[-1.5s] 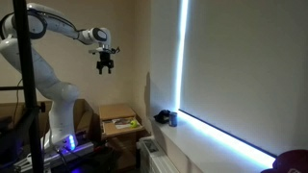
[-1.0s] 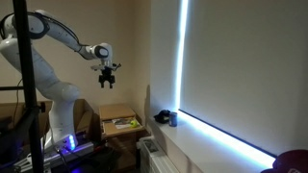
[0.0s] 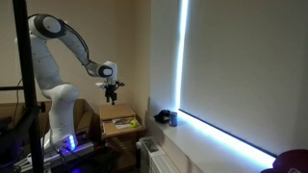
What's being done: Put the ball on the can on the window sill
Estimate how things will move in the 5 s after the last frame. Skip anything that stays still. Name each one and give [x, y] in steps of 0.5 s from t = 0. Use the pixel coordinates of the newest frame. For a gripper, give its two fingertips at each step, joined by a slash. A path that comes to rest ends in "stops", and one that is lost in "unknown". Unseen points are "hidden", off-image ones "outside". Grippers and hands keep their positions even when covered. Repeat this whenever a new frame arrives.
gripper: [114, 104]/[108, 102] [121, 106]/[118, 102] [122, 109]/[119, 105] [124, 115]/[124, 111] [127, 116]/[129, 112] [132, 121]/[134, 117] [134, 123]/[137, 118] [134, 124]/[137, 120] [133, 127]/[136, 123] stops

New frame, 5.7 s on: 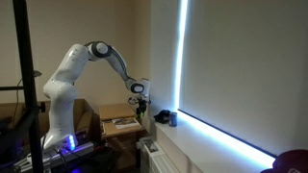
yellow-green tennis ball: [141, 114] [151, 102] [153, 99] [171, 100] [171, 103] [171, 106] [173, 108] [174, 109] [175, 110] [173, 107] [172, 104]
gripper: [139, 118]/[142, 116] [150, 106]/[153, 103] [152, 102]/[156, 99] [171, 104]/[175, 100] [171, 107]/[176, 104] [169, 111]/[174, 107] [173, 111]/[178, 108] [173, 113]/[178, 110] [174, 115]/[179, 111] [173, 112]/[178, 109] [171, 108]/[175, 104]

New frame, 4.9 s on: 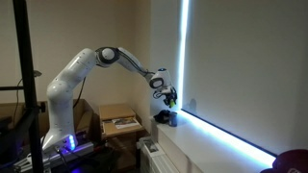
yellow-green tennis ball: [171, 103] [172, 105] [172, 107] [173, 109] stops
gripper: [171, 107]/[175, 104] [171, 109]/[175, 106] [171, 111]/[176, 108] [172, 113]/[176, 110] [171, 114]/[176, 111] [172, 114]/[177, 111] [172, 114]/[177, 111] [170, 113]/[178, 109] [171, 113]/[178, 108] [173, 106]/[180, 101] [177, 97]/[184, 91]

